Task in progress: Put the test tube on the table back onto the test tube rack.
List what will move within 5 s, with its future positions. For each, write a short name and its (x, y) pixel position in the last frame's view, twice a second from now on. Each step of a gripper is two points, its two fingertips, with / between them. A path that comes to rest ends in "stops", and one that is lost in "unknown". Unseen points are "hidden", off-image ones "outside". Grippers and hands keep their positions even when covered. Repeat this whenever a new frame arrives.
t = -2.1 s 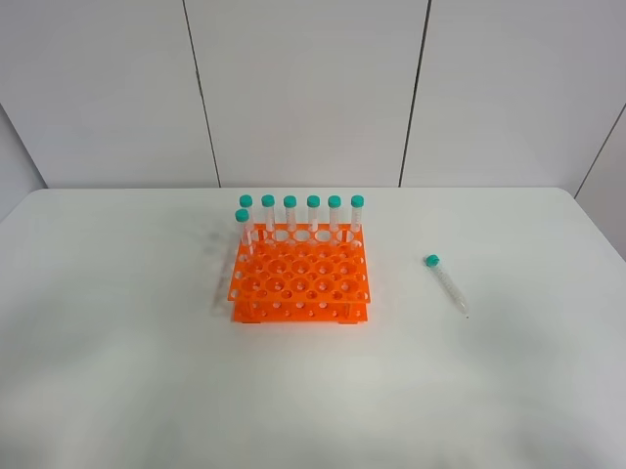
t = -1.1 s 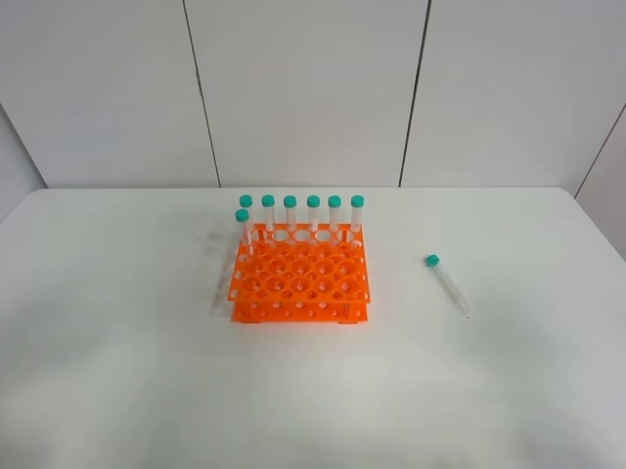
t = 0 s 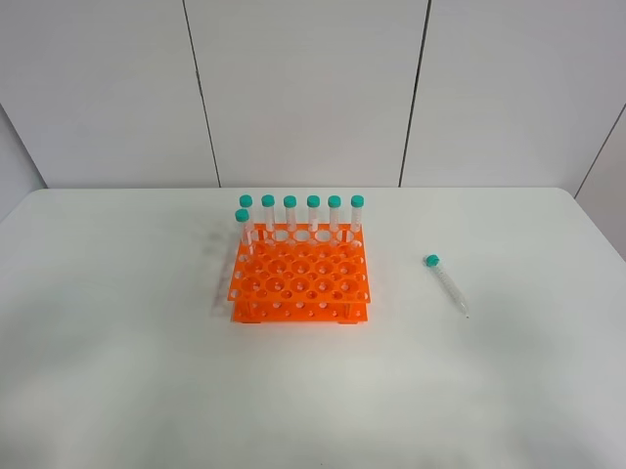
right gripper: outside outside outside (446, 244)/(478, 233) (439, 277)/(470, 267) (450, 291)/(480, 285) (445, 294)/(475, 288) (443, 297)/(472, 291) (441, 302)/(469, 297) (442, 304)/(469, 299) (446, 306)/(468, 301)

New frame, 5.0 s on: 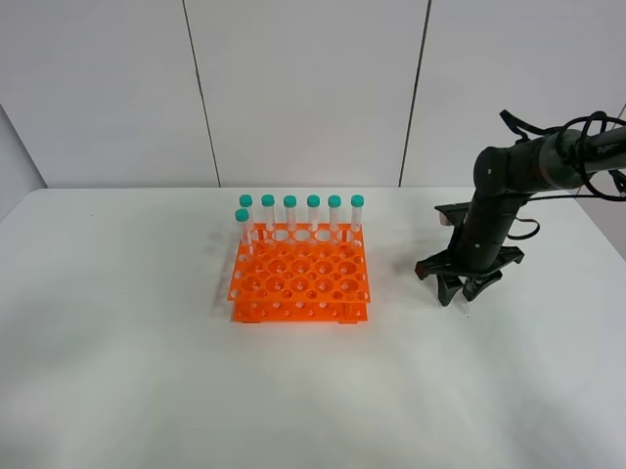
clear test tube with green cap: (448, 283) (450, 284) (447, 257) (441, 208) (389, 174) (362, 173) (376, 188) (405, 214) (445, 248) (446, 235) (448, 222)
right gripper: (444, 306)/(468, 301) (456, 307)/(469, 304) (453, 281)/(465, 278) (446, 234)/(458, 231) (395, 203)/(405, 198) (366, 204)/(378, 196) (376, 220)/(391, 208) (403, 246)/(419, 230) (441, 278)/(457, 259) (442, 266)/(458, 247) (442, 254)/(460, 235)

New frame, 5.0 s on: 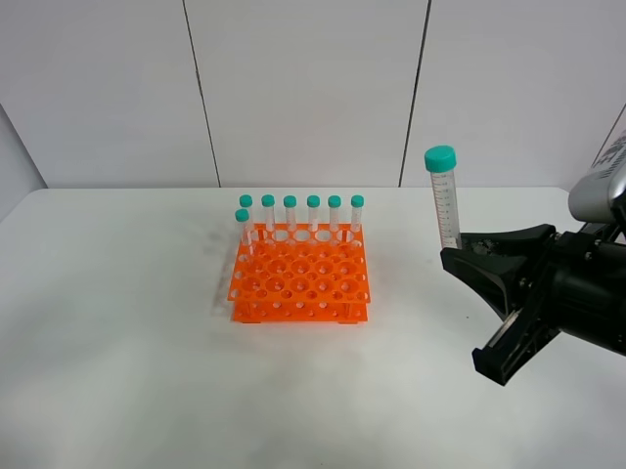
clear test tube with green cap: (448, 222) (448, 222) (448, 222) (448, 222) (448, 225) (447, 227) (447, 227) (447, 228) (448, 227) (453, 216) (464, 191)
left gripper: outside outside outside (26, 389)/(3, 298) (160, 262)/(138, 195) (292, 202)/(250, 154) (431, 222)/(366, 161) (499, 192)/(434, 146) (487, 186)/(445, 158) (487, 169)/(464, 152) (504, 145)/(478, 128)

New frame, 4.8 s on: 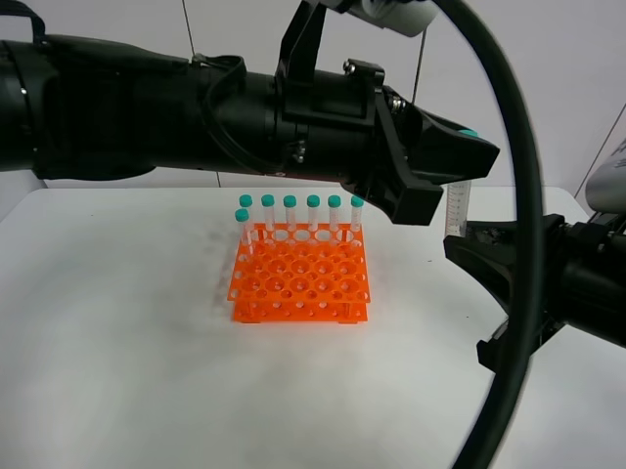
clear test tube with green cap: (458, 200) (471, 176) (426, 161) (381, 146) (365, 140) stops
right gripper: (445, 241)/(466, 224) (435, 284)/(465, 253) (500, 301)/(514, 270) (566, 317)/(562, 287) (573, 324)/(562, 298) (568, 332)/(557, 312) (606, 361)/(598, 341) outside outside outside outside
left gripper: (498, 155)/(474, 138) (510, 130)/(482, 115) (460, 117)/(434, 103) (411, 103)/(385, 91) (395, 99)/(370, 87) stops

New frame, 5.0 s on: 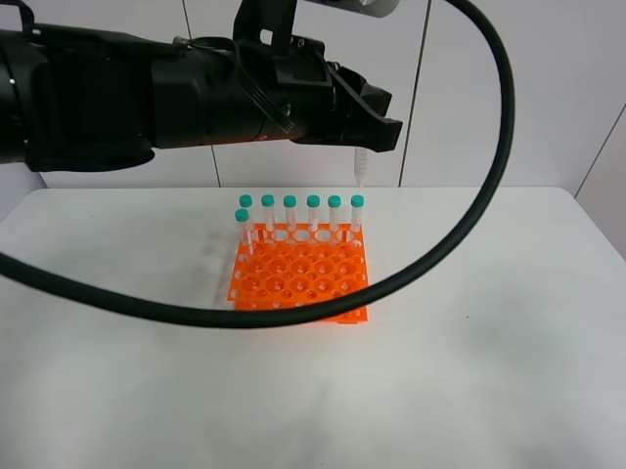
clear test tube with green cap: (361, 139) (361, 139) (361, 139) (355, 138) (350, 137) (343, 136) (319, 152) (295, 168) (279, 187) (286, 191) (268, 198)
left gripper: (390, 98)/(366, 85) (390, 98)/(366, 85) (390, 98)/(365, 85) (383, 97)/(360, 84) (377, 96)/(354, 83) (370, 96)/(348, 83) (344, 114)/(325, 102) (318, 132)/(301, 121) (301, 154)/(288, 145) (304, 154)/(290, 148) (283, 161)/(269, 157)

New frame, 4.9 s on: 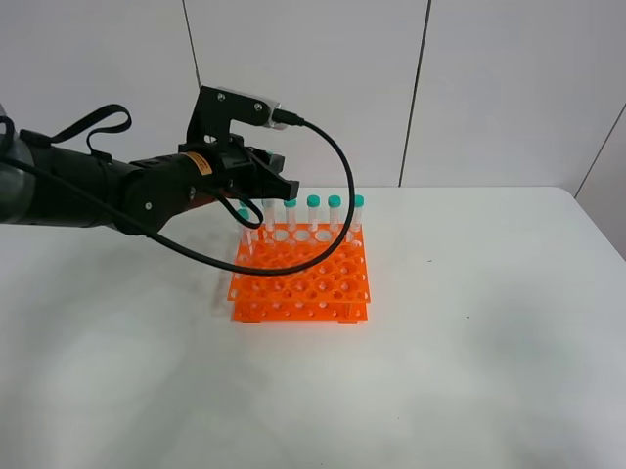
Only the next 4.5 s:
clear test tube with green cap: (268, 197) (268, 202) (267, 206) (268, 213) (270, 223) stops
left gripper: (284, 159)/(270, 155) (282, 166)/(268, 161) (281, 172)/(266, 167) (281, 181)/(266, 176) (283, 189)/(270, 185) (284, 187)/(270, 183) (284, 186)/(270, 182) (283, 187)/(270, 183) (283, 189)/(269, 185) (282, 192)/(269, 187)

